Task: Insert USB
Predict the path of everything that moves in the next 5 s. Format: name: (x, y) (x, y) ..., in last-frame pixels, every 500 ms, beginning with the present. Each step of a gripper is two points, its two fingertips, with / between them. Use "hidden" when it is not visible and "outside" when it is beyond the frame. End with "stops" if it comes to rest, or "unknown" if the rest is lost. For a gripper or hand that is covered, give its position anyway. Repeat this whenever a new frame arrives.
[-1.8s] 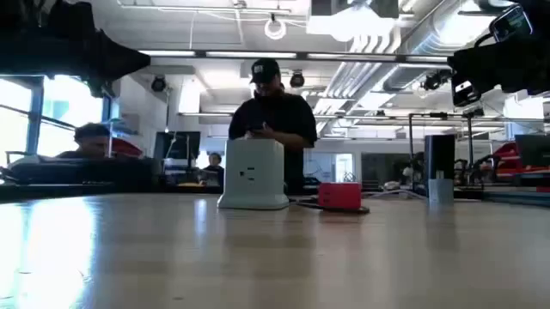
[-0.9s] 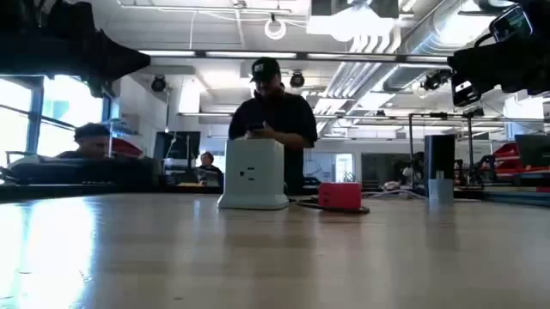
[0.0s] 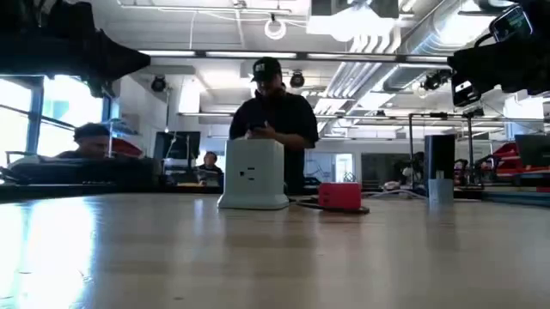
left gripper: (150, 58)/(150, 63) (150, 58)/(150, 63) (150, 58)/(150, 63) (153, 75)/(153, 80) (157, 74)/(157, 79) (166, 76)/(166, 82) (180, 86)/(180, 92) (197, 94)/(196, 100) (223, 87)/(221, 92) (236, 85)/(233, 89) (235, 86)/(232, 90)
right gripper: (448, 58)/(449, 63) (448, 58)/(449, 63) (448, 58)/(449, 63) (450, 23)/(452, 28) (448, 4)/(449, 5) (420, 47)/(422, 50) (381, 85)/(383, 91) (343, 95)/(345, 103) (320, 151)/(325, 156) (311, 191)/(321, 193) (318, 200)/(322, 201)

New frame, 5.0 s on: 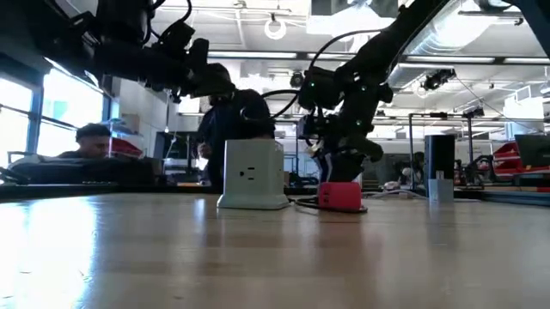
red USB wall charger: (339, 196) (335, 196) (303, 194) (295, 193) stops
black USB cable: (325, 206) (311, 197) (269, 125) (246, 85) (246, 76) (249, 71) (252, 70) (254, 70) (259, 64) (265, 53) (208, 77)
left gripper: (235, 86)/(232, 90) (228, 63)/(227, 67) (233, 50)/(232, 55) (255, 38)/(253, 43) (268, 23)/(266, 28) (278, 8)/(276, 13) (280, 5)/(278, 10) (280, 4)/(277, 9) (273, 3)/(270, 7) (260, 0)/(258, 3) (225, 52)/(224, 58)
right gripper: (318, 200)/(322, 201) (327, 175)/(332, 177) (328, 75)/(333, 80) (308, 10)/(312, 14) (294, 5)/(298, 10) (283, 11)/(287, 18) (278, 12)/(283, 20) (275, 11)/(280, 21) (283, 28)/(287, 36) (297, 55)/(301, 60) (293, 123)/(302, 131)

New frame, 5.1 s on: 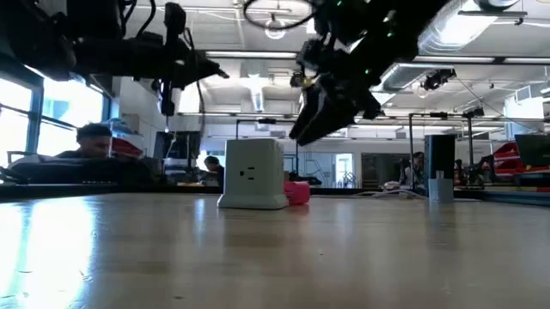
red USB wall charger: (295, 193) (295, 193) (292, 193) (290, 193) (287, 193) (286, 192) (281, 62) (250, 2) (245, 2) (235, 0) (219, 7)
black USB cable: (199, 88) (180, 109) (182, 110) (185, 111) (187, 112) (181, 110) (168, 74) (144, 48) (136, 43) (123, 48) (119, 55)
left gripper: (218, 65)/(217, 71) (212, 78)/(211, 84) (212, 81)/(210, 87) (212, 83)/(210, 89) (213, 86)/(211, 92) (217, 82)/(215, 88) (204, 0)/(201, 4) outside outside outside outside
right gripper: (290, 136)/(301, 144) (285, 176)/(302, 181) (283, 182)/(298, 186) (281, 188)/(293, 191) (279, 193)/(289, 197) (279, 194)/(289, 198) (278, 61)/(284, 67) (247, 0)/(253, 3) (241, 0)/(246, 3) (230, 0)/(234, 0) (214, 3)/(213, 9)

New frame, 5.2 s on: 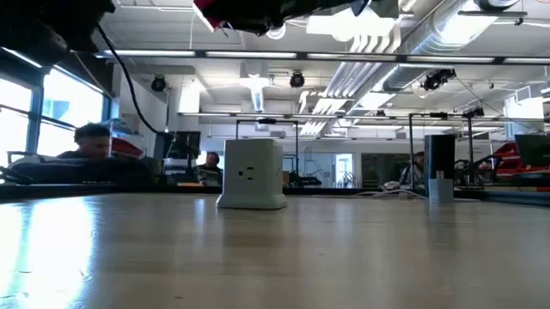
red USB wall charger: (212, 10) (210, 7) (218, 22) (229, 27) (229, 27) (233, 43) (236, 62) (235, 55) (231, 28) (226, 11) (226, 13)
black USB cable: (118, 58) (122, 82) (148, 72) (144, 41) (109, 49) (143, 76) (149, 87) (150, 82) (150, 68) (147, 62) (150, 64)
left gripper: outside outside (199, 0)/(198, 0) outside outside (206, 2)/(204, 5) (218, 11)/(215, 19) (217, 15)/(215, 21) (208, 2)/(205, 3) (202, 0)/(200, 0) (203, 0)/(201, 0)
right gripper: (208, 4)/(205, 13) (205, 3)/(200, 12) (212, 21)/(207, 28) (223, 22)/(219, 30) (222, 23)/(218, 30) (227, 40)/(223, 48) (232, 59)/(227, 67) (232, 52)/(227, 61) (226, 24)/(222, 32) (220, 7)/(216, 14) (220, 9)/(216, 17)

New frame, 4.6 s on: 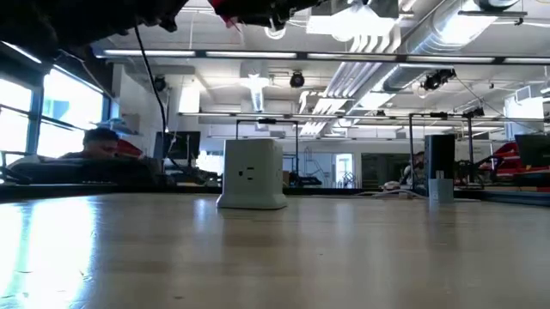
red USB wall charger: (225, 9) (226, 14) (227, 18) (225, 16) (224, 12) (223, 10) (223, 10) (224, 13) (227, 19) (230, 23) (229, 23)
right gripper: (219, 3)/(215, 11) (220, 10)/(216, 19) (221, 15)/(217, 23) (220, 12)/(216, 20) (218, 8)/(214, 15) (217, 6)/(213, 14) (217, 5)/(213, 13) (218, 8)/(214, 15) (221, 14)/(217, 22) (224, 20)/(219, 28) (223, 20)/(219, 28)

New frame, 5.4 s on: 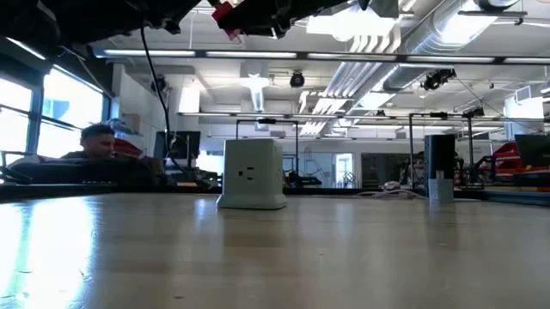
red USB wall charger: (228, 21) (229, 12) (227, 15) (230, 19) (231, 20) (231, 17) (233, 15) (235, 13) hidden (253, 0) (262, 16)
black USB cable: (151, 67) (152, 64) (151, 65) (155, 67) (157, 68) (156, 66) (159, 64) (163, 64) (165, 48) (160, 45) (140, 56)
left gripper: (207, 0)/(205, 0) (208, 0)/(205, 0) (207, 0)/(205, 0) (210, 0)/(208, 1) (212, 0)/(210, 1) (212, 0)/(210, 0) (215, 0)/(213, 0) (219, 0)/(217, 1) (216, 6)/(219, 15) (209, 2)/(213, 9) (217, 16)/(216, 27)
right gripper: (222, 17)/(217, 25) (223, 8)/(219, 15) (222, 9)/(217, 17) (224, 15)/(220, 23) (225, 17)/(221, 24) (225, 14)/(221, 21) (227, 11)/(222, 19) (229, 9)/(224, 18) (249, 2)/(245, 3) (250, 0)/(246, 0) (258, 14)/(254, 21)

